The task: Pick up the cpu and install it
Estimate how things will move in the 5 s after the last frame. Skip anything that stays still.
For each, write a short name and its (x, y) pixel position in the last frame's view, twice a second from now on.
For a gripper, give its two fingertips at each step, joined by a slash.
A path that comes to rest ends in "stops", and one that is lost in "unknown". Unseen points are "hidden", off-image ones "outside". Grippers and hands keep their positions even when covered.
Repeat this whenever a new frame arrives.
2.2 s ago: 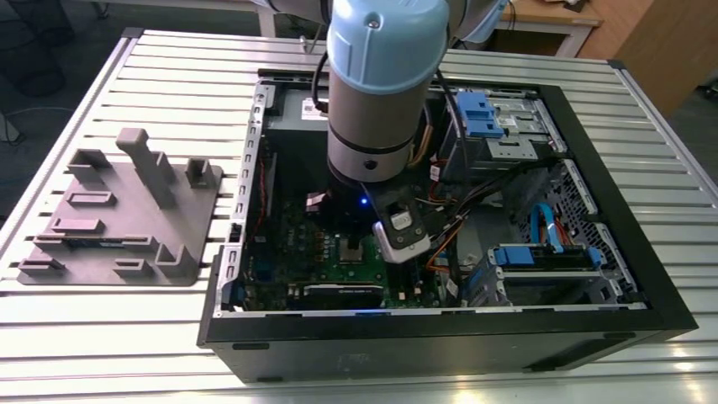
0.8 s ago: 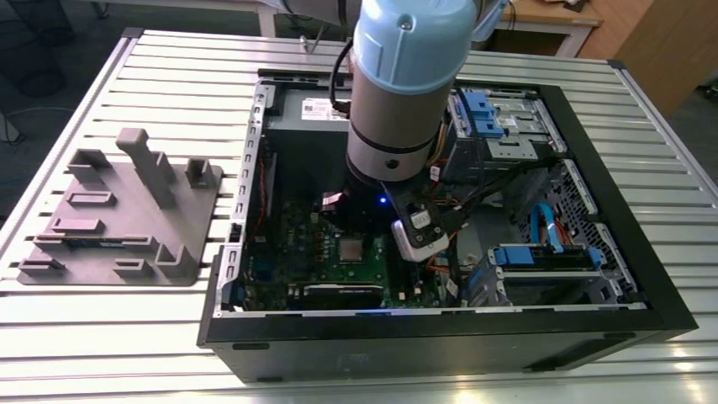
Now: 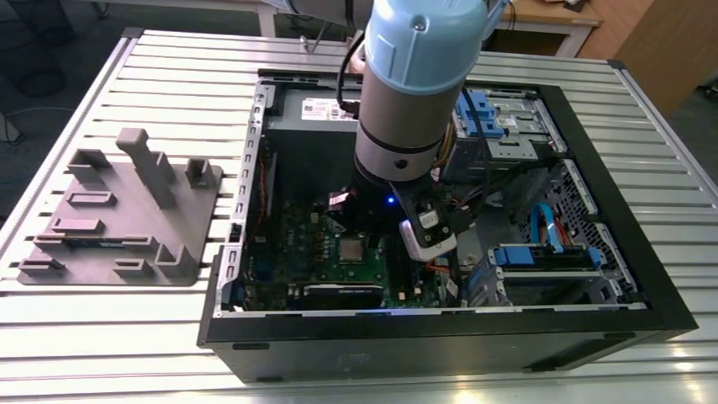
gripper: (379, 251)/(378, 251) (379, 250)/(378, 250) (378, 249)/(378, 249) (378, 247)/(378, 247) (378, 247)/(378, 247) (378, 244)/(377, 244) (377, 240)/(377, 240) (377, 234)/(376, 234) (378, 229)/(377, 229) stops

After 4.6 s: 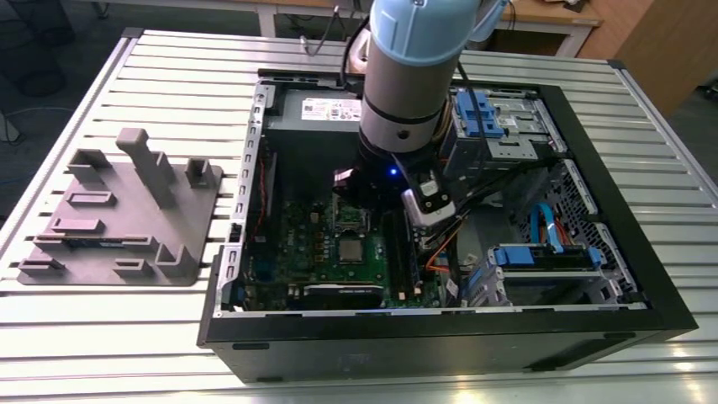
gripper: (380, 228)/(380, 228) (380, 228)/(379, 228) (379, 228)/(379, 228) (379, 226)/(379, 226) (380, 223)/(380, 223) (381, 220)/(381, 220) (381, 215)/(381, 215) stops

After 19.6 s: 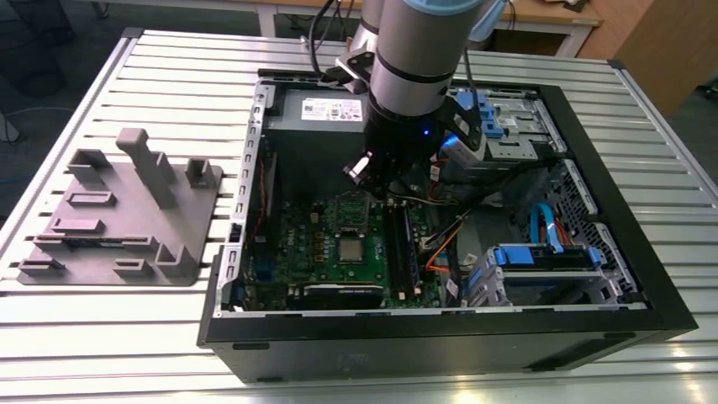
metal CPU socket load plate: (351, 212) (351, 212) (351, 213) (351, 213) (351, 214) (351, 215) (351, 217) (351, 220) (351, 223) (350, 242) (350, 250)
gripper: (382, 202)/(381, 202) (382, 202)/(381, 202) (382, 200)/(381, 200) (381, 200)/(381, 200) (381, 203)/(380, 203) (380, 206)/(380, 207) (380, 210)/(380, 210) (381, 214)/(380, 215) (381, 219)/(381, 219) stops

